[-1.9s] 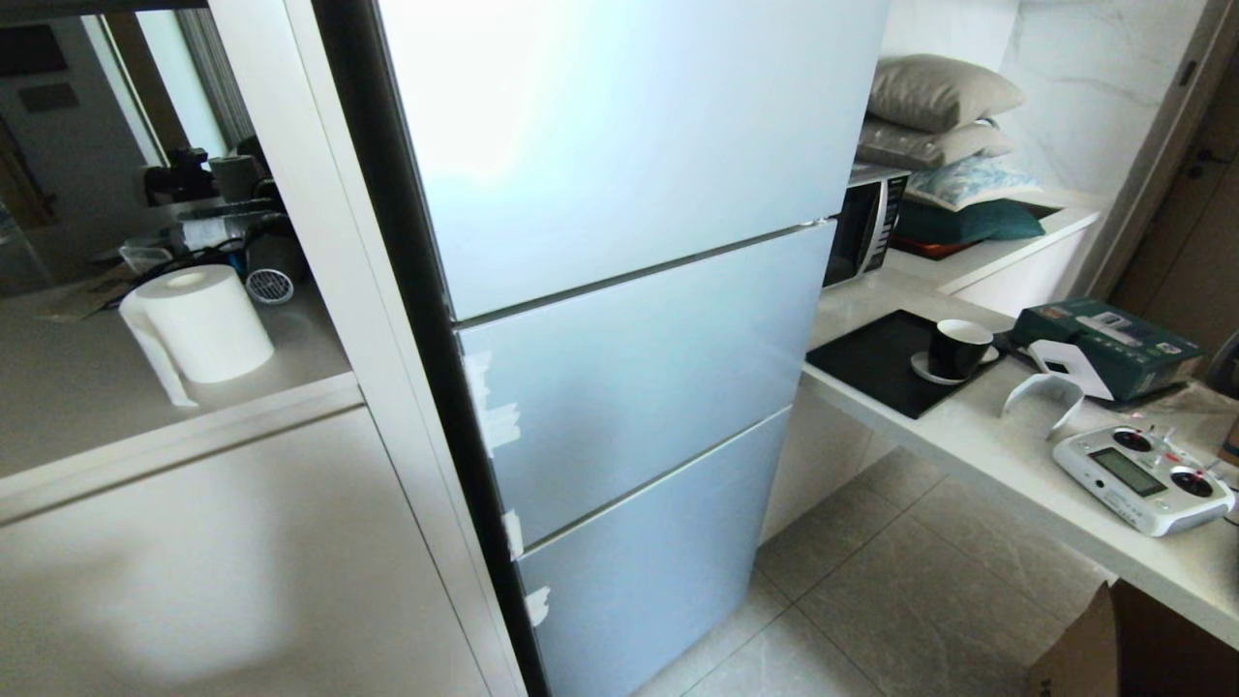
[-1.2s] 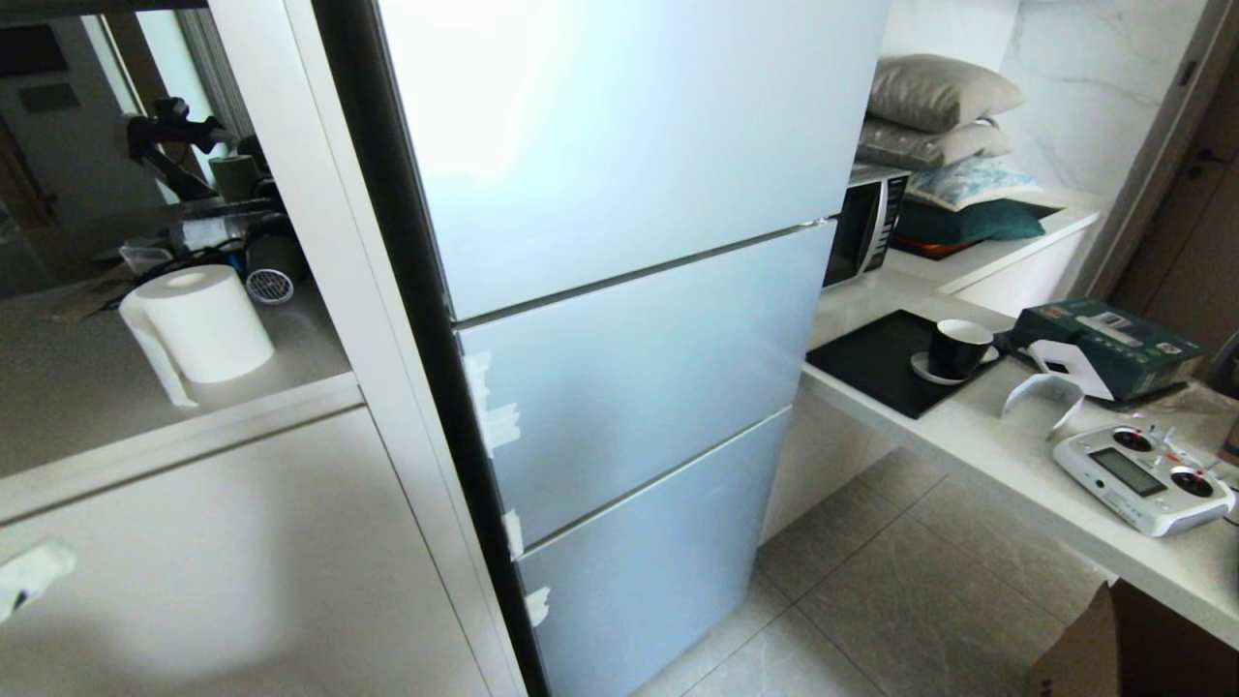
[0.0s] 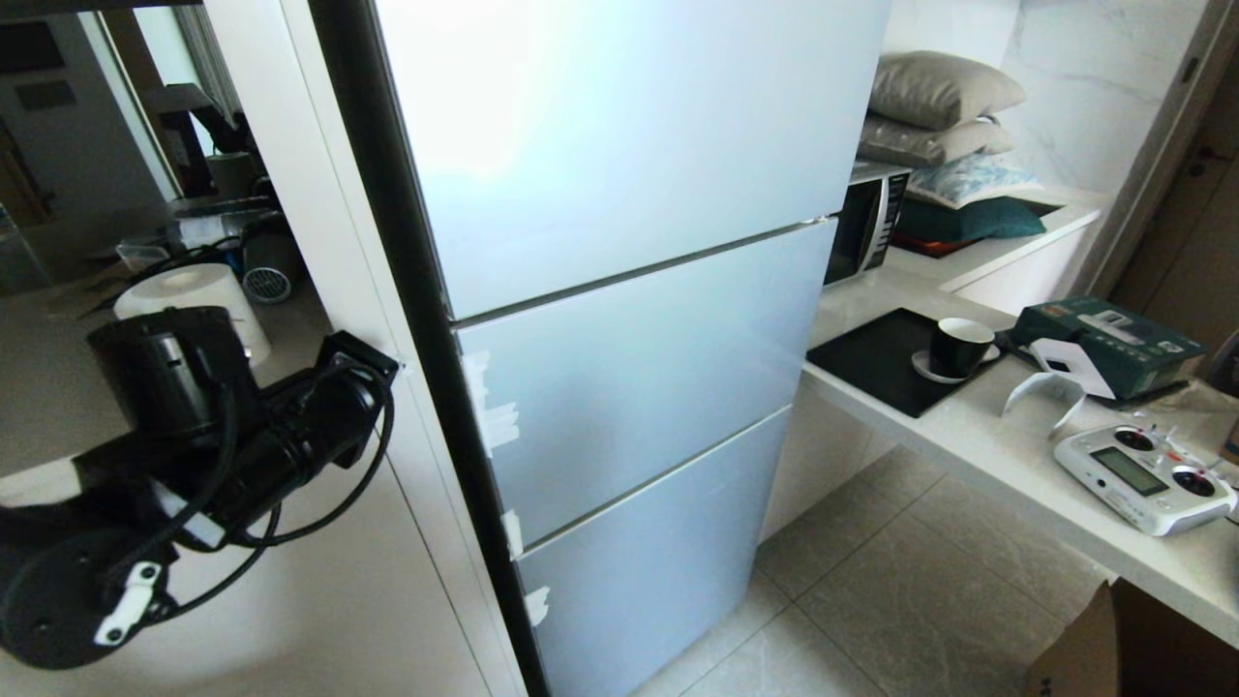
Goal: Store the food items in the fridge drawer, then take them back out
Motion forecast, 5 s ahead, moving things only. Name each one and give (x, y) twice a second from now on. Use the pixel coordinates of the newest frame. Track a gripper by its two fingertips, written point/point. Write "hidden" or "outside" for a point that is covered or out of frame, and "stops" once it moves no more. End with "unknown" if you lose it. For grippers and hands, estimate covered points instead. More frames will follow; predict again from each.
silver middle fridge door: (652, 374) (652, 374) (652, 374) (652, 374) (653, 375) (663, 386) (710, 424) (945, 465) (1007, 410) (1005, 427) (999, 445)
left gripper: (405, 362)/(399, 374) (445, 355)/(439, 366) (454, 354)/(448, 366) (461, 354)/(455, 366) (469, 357)/(463, 369) (488, 383)/(482, 395) (567, 438)/(569, 451) (386, 494)/(392, 511) (35, 548)/(39, 563) outside outside

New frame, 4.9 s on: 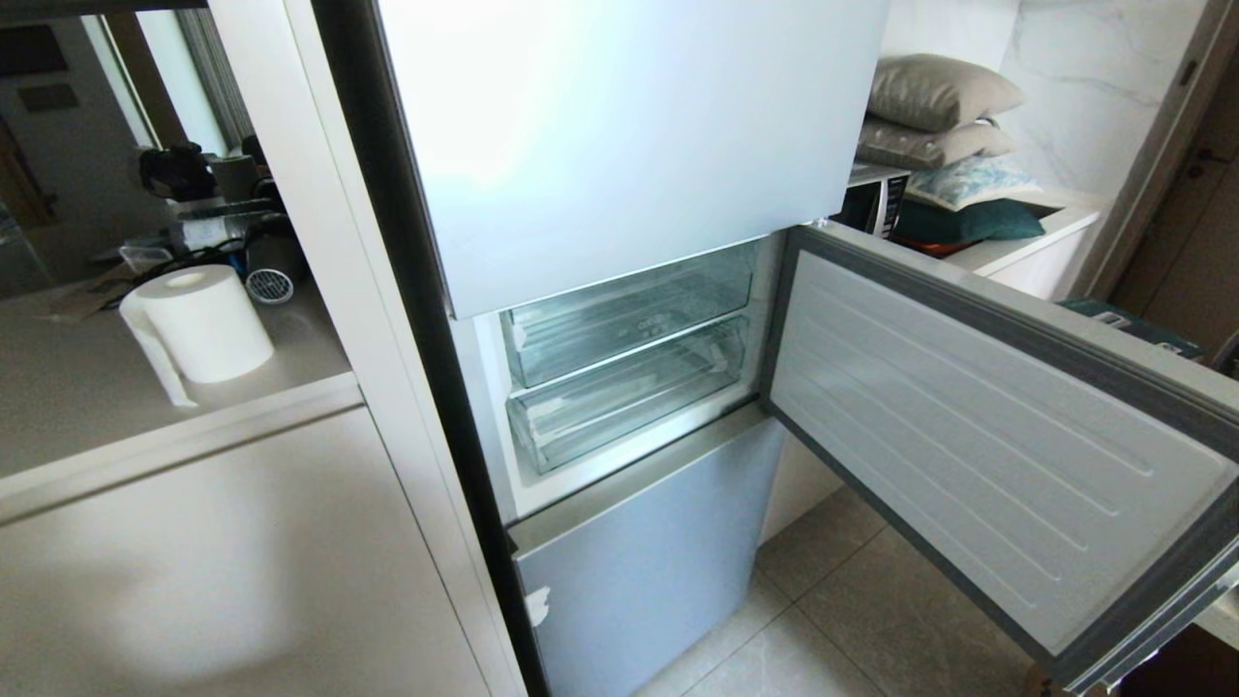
silver middle fridge door: (1001, 443) (991, 455) (982, 461) (979, 463) (996, 449) (1006, 433) (1010, 424) stops
right gripper: outside outside outside (1135, 490)/(1142, 482) (1200, 490)/(1208, 482) outside outside (1133, 577)/(1140, 569) (1077, 627)/(1086, 619) (1078, 663)/(1087, 655) outside

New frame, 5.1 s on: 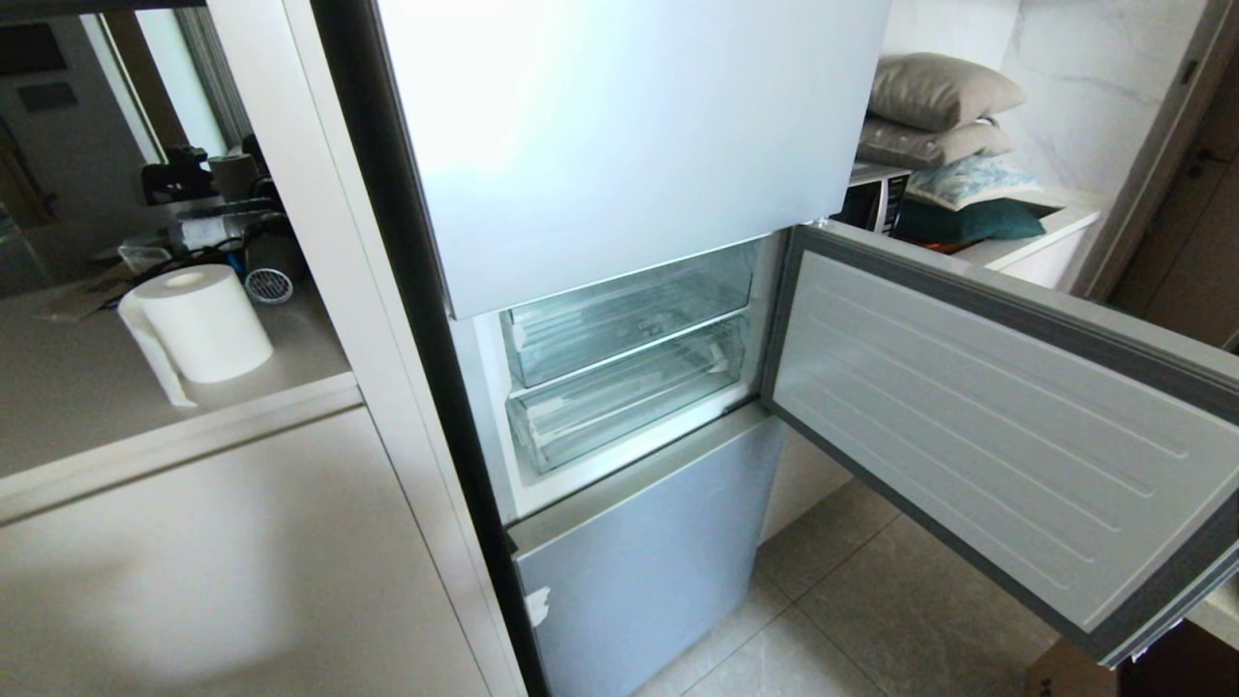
silver middle fridge door: (1011, 422) (1015, 426) (1136, 477) (1211, 497) (1226, 545) (1231, 534) hidden hidden hidden hidden hidden
clear plastic fridge drawer: (631, 393) (634, 395) (759, 398) (930, 430) (1042, 457) (1056, 443) (1063, 433) (1070, 423) stops
right gripper: outside outside outside outside outside outside outside outside (1109, 575)/(1154, 571) (1007, 515)/(1062, 513) (902, 444)/(972, 443)

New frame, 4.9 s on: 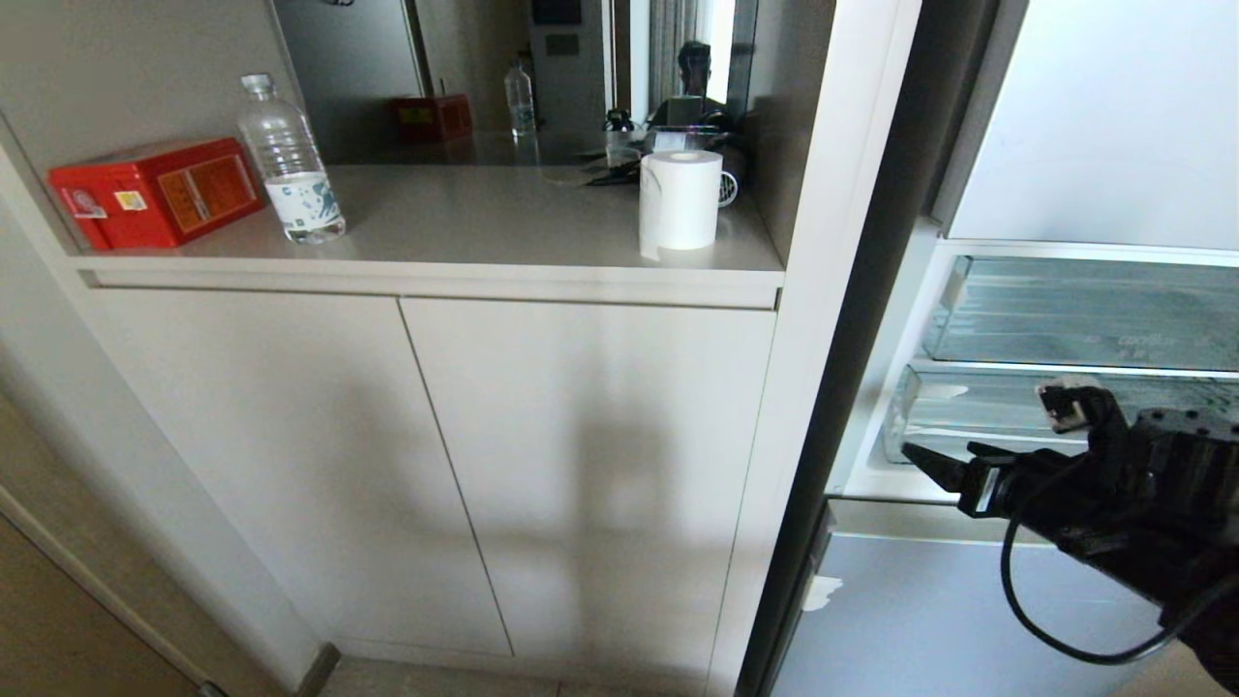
clear plastic fridge drawer: (1072, 420) (1072, 420) (1072, 420) (1072, 420) (1072, 420) (1072, 420) (1072, 420) (1075, 422) (1090, 436) (1100, 447) (1102, 449)
right gripper: (902, 447)/(970, 445) (904, 426)/(981, 426) (896, 428)/(976, 432) (893, 417)/(972, 423) (890, 407)/(968, 414) (887, 403)/(945, 408) (894, 403)/(921, 404) (904, 408)/(914, 405) (924, 436)/(934, 431) (931, 461)/(968, 461) (985, 446)/(1063, 452)

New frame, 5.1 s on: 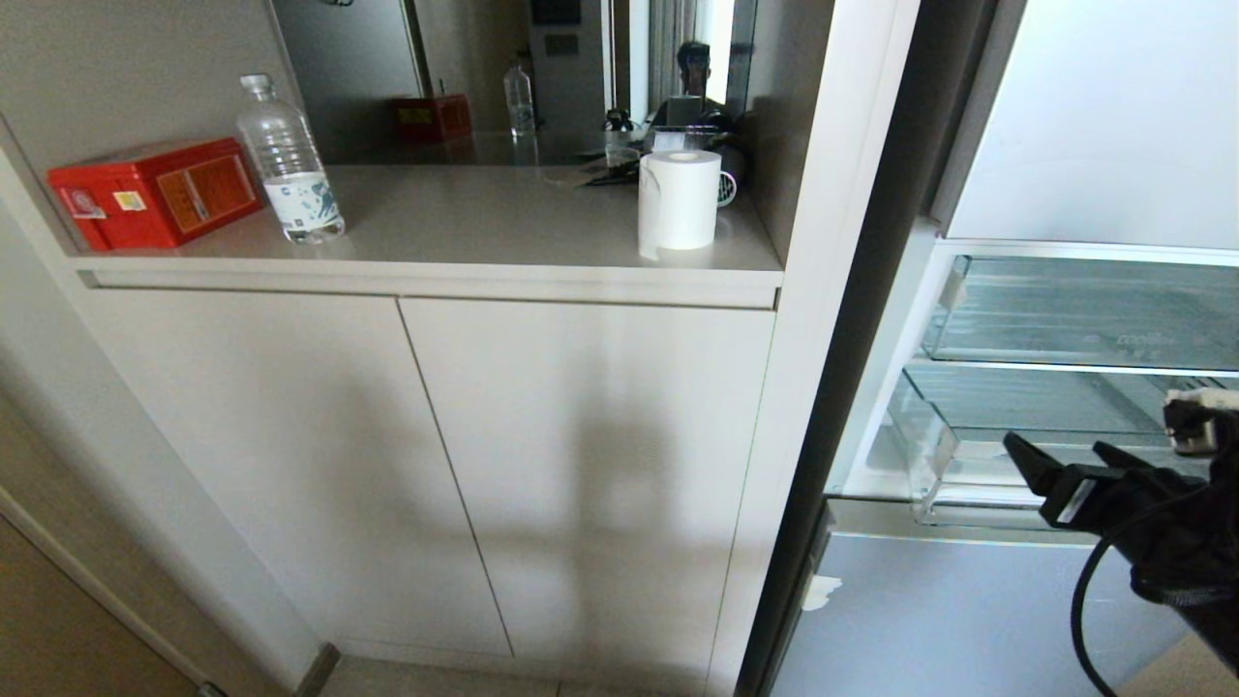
clear plastic fridge drawer: (1102, 449) (1102, 449) (1102, 449) (1107, 454) (1121, 469) (1129, 476) (1129, 476) (1129, 476) (1136, 485) (1145, 496) (1161, 517)
right gripper: (1007, 438)/(1096, 445) (1044, 384)/(1054, 380) (999, 399)/(1007, 393) (991, 425)/(999, 419) (1012, 443)/(1020, 438) (1042, 427)/(1050, 422) (1083, 435)/(1091, 429) (1117, 451)/(1125, 445) (1146, 474)/(1154, 468) (1167, 488)/(1175, 482) (1176, 510)/(1184, 504)

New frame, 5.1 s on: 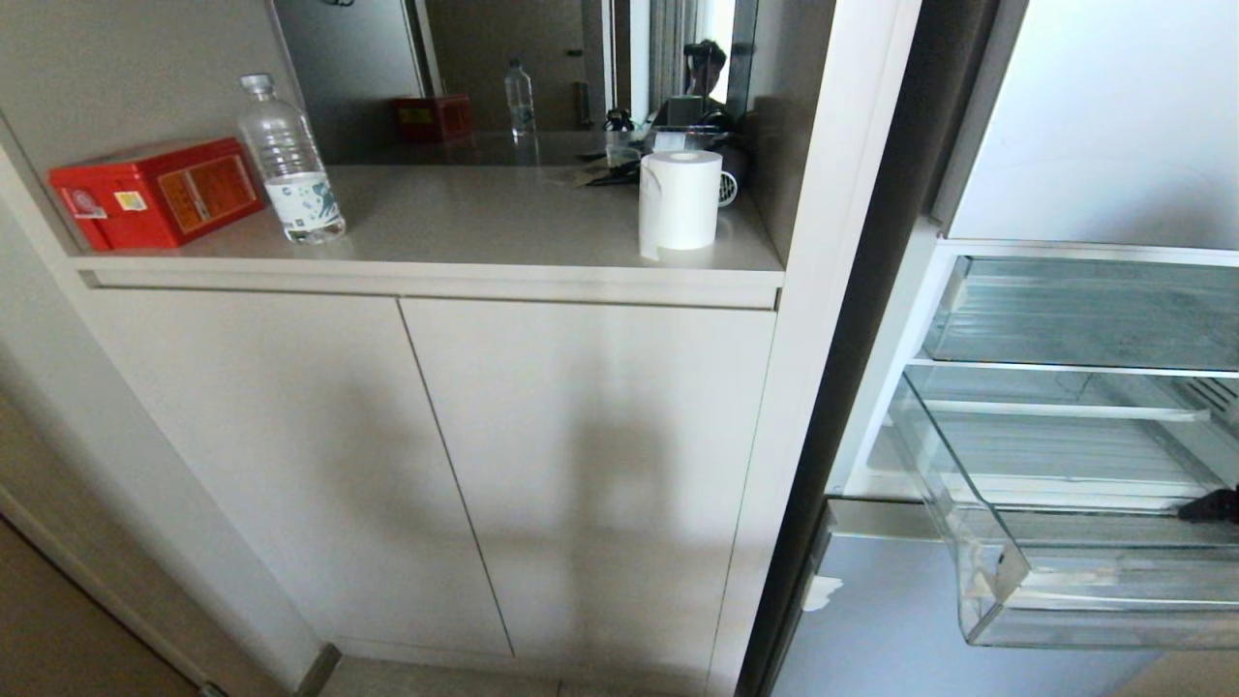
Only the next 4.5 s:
right gripper: (1177, 513)/(1185, 507) (1182, 520)/(1190, 514) (1186, 522)/(1193, 516) (1189, 522)/(1197, 517) (1210, 525)/(1218, 519) (1225, 527)/(1233, 521) outside outside outside outside

